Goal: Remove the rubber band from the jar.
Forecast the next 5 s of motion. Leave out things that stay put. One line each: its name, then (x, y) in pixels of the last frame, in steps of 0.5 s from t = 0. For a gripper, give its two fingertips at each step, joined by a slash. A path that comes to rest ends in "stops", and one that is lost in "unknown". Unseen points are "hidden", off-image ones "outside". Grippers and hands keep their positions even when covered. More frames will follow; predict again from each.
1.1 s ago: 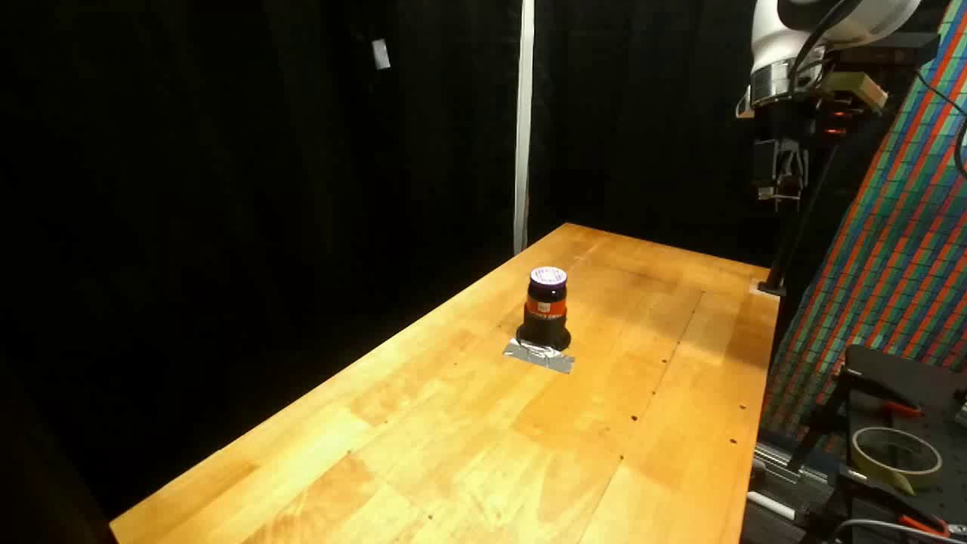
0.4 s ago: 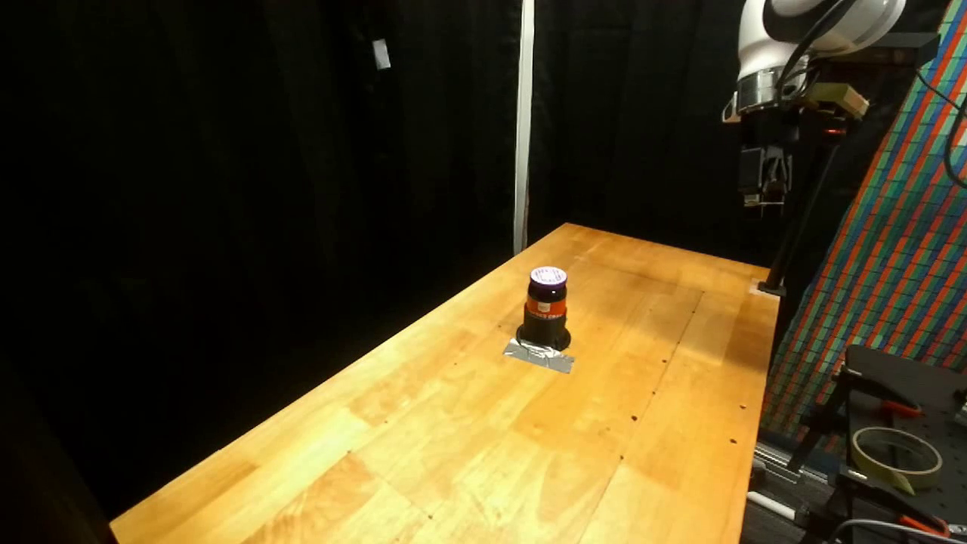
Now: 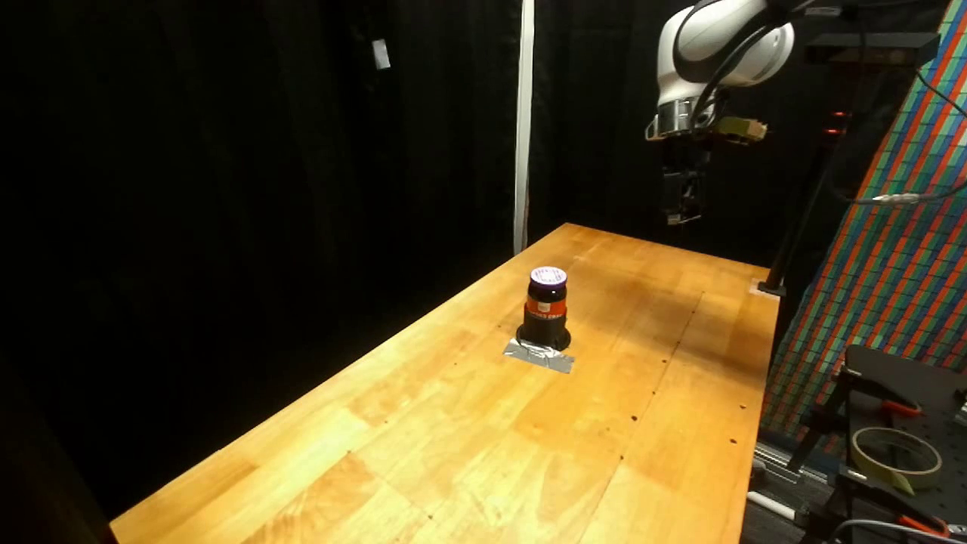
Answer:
rubber band: (684, 221) (611, 228) (572, 244) (546, 264) (539, 277) (557, 283) (563, 284) (561, 283) (556, 284) (557, 282) (569, 277)
gripper: (696, 229)/(681, 236) (619, 237)/(603, 242) (573, 252)/(558, 256) (552, 273)/(534, 280) (549, 286)/(531, 298) (583, 281)/(571, 302) (595, 273)/(592, 292) (589, 271)/(589, 291) (581, 281)/(581, 290) (575, 279)/(575, 283) (599, 270)/(598, 275)

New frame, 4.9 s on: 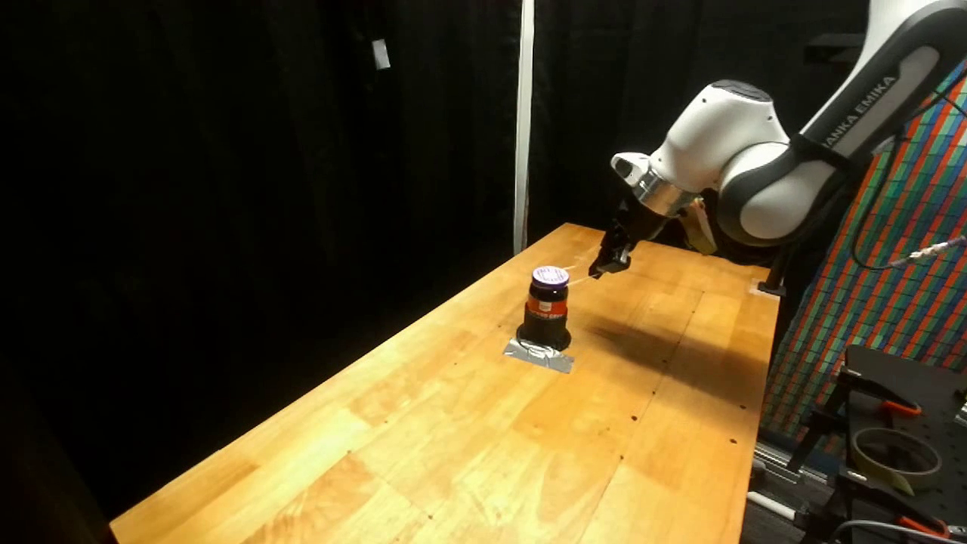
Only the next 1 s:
rubber band: (565, 278) (591, 271) (557, 287)
gripper: (592, 272)/(592, 276) (648, 255)/(648, 259) (643, 255)/(643, 260)

